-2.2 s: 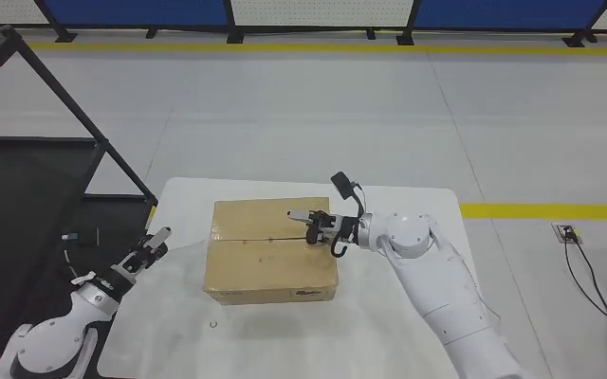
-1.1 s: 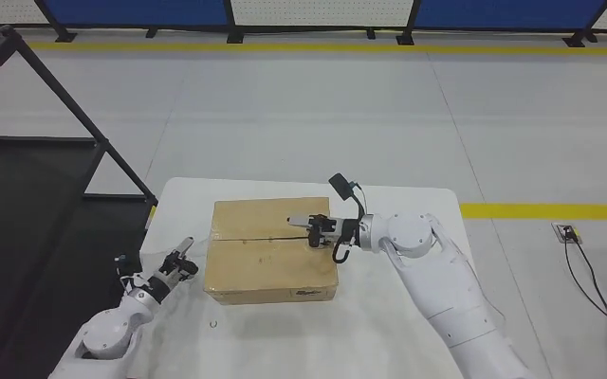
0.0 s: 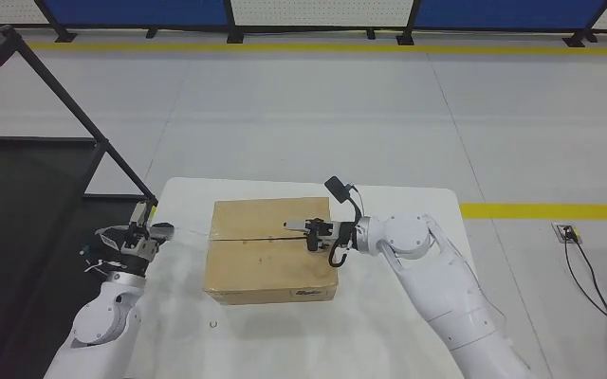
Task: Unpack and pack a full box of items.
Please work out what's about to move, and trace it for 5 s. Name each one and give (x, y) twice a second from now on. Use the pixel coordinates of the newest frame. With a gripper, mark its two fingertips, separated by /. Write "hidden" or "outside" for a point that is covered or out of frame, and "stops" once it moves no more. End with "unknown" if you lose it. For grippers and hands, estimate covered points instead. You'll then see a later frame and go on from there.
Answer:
clear packing tape strip: (155, 234) (146, 227) (151, 221) (167, 218) (196, 218) (215, 217) (230, 214) (240, 216) (255, 226) (264, 233) (268, 236)
robot's left gripper: (166, 227)/(140, 203) (156, 217)/(128, 197) (152, 206)/(124, 191) (169, 199)/(150, 190) (215, 200)/(215, 191) (241, 203)/(253, 194) (259, 200)/(279, 191) (273, 205)/(298, 198) (287, 209)/(317, 204) (299, 211)/(331, 208) (309, 211)/(344, 209)
robot's right gripper: (285, 225)/(311, 241) (285, 224)/(310, 240) (287, 221)/(311, 239) (293, 215)/(315, 235) (302, 215)/(322, 238) (309, 217)/(327, 239) (326, 219)/(338, 242) (335, 223)/(346, 246) (347, 226)/(353, 249) (357, 231)/(361, 254) (363, 236)/(365, 257)

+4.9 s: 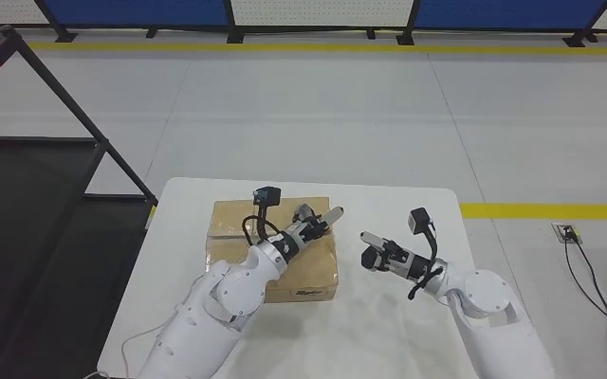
robot's left gripper: (308, 212)/(342, 210) (313, 207)/(346, 202) (319, 205)/(356, 201) (327, 204)/(365, 203) (312, 185)/(342, 192) (162, 180)/(169, 183) (155, 200)/(156, 201) (156, 200)/(156, 202) (156, 204)/(159, 206) (128, 206)/(128, 205) (110, 211)/(105, 208)
robot's right gripper: (362, 235)/(364, 256) (367, 238)/(368, 259) (369, 240)/(369, 261) (371, 240)/(371, 262) (372, 236)/(370, 256) (328, 228)/(336, 238) (286, 236)/(314, 237) (313, 223)/(344, 230) (305, 229)/(333, 237) (295, 225)/(316, 238) (280, 221)/(304, 237)

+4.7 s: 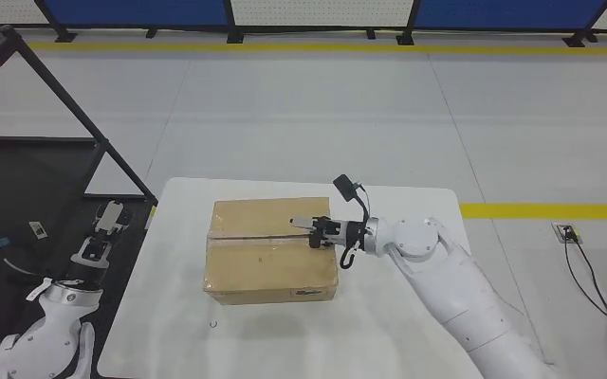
robot's left gripper: (118, 207)/(115, 205) (108, 213)/(103, 210) (101, 218)/(93, 215) (96, 221)/(86, 219) (92, 223)/(82, 221) (83, 227)/(70, 224) (78, 232)/(62, 229) (79, 233)/(63, 230) (88, 227)/(73, 224) (105, 220)/(95, 217) (125, 215)/(121, 214)
robot's right gripper: (292, 221)/(313, 237) (273, 221)/(297, 236) (253, 222)/(279, 239) (237, 223)/(264, 242) (221, 226)/(252, 240) (203, 226)/(237, 240) (185, 227)/(221, 244) (178, 232)/(217, 249) (197, 226)/(233, 245) (227, 221)/(255, 242) (250, 220)/(272, 241)

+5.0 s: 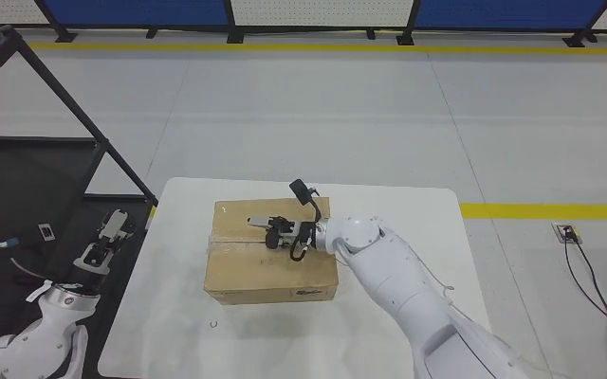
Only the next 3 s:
robot's left gripper: (125, 215)/(121, 214) (136, 213)/(134, 211) (138, 210)/(136, 208) (143, 207)/(143, 206) (141, 208)/(141, 206) (143, 204)/(144, 201) (139, 200)/(139, 194)
robot's right gripper: (250, 220)/(272, 241) (262, 221)/(280, 239) (304, 224)/(317, 244) (331, 214)/(339, 239) (333, 213)/(342, 241) (387, 199)/(380, 226) (398, 199)/(387, 224)

